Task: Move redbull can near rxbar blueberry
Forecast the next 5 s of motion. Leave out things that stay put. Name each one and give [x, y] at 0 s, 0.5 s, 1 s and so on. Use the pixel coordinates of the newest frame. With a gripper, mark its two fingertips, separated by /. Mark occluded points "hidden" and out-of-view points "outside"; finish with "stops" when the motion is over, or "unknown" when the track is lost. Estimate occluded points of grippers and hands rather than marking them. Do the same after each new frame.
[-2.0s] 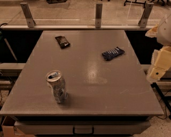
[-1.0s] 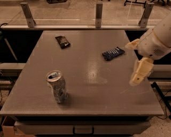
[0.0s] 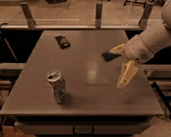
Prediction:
silver Red Bull can: [57, 86] [57, 86] [57, 86] [57, 86] [57, 86] [58, 86] [60, 83] [74, 64] [79, 58] [83, 53] [90, 44]
robot gripper: [119, 87]/[110, 51] [110, 95]/[100, 55] [99, 104]/[85, 59] [83, 108]/[72, 65] [66, 111]/[59, 72] [55, 110]/[51, 77] [53, 97]/[53, 81] [65, 77]/[66, 63] [70, 71]/[71, 57] [74, 66]/[75, 53] [81, 56]/[82, 44]

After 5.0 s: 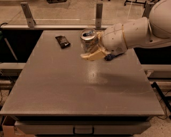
silver Red Bull can: [90, 44] [100, 43] [110, 41] [117, 42] [122, 43] [126, 46] [127, 49] [126, 49] [125, 49] stops
robot gripper: [81, 56]/[82, 44] [91, 53]/[92, 42] [102, 49]/[103, 41] [107, 49]/[109, 41] [112, 49]/[115, 42] [115, 53]/[118, 45] [117, 56]/[120, 48] [116, 60]/[122, 45] [116, 64]/[123, 41] [116, 68]/[125, 39] [128, 66]/[143, 32]

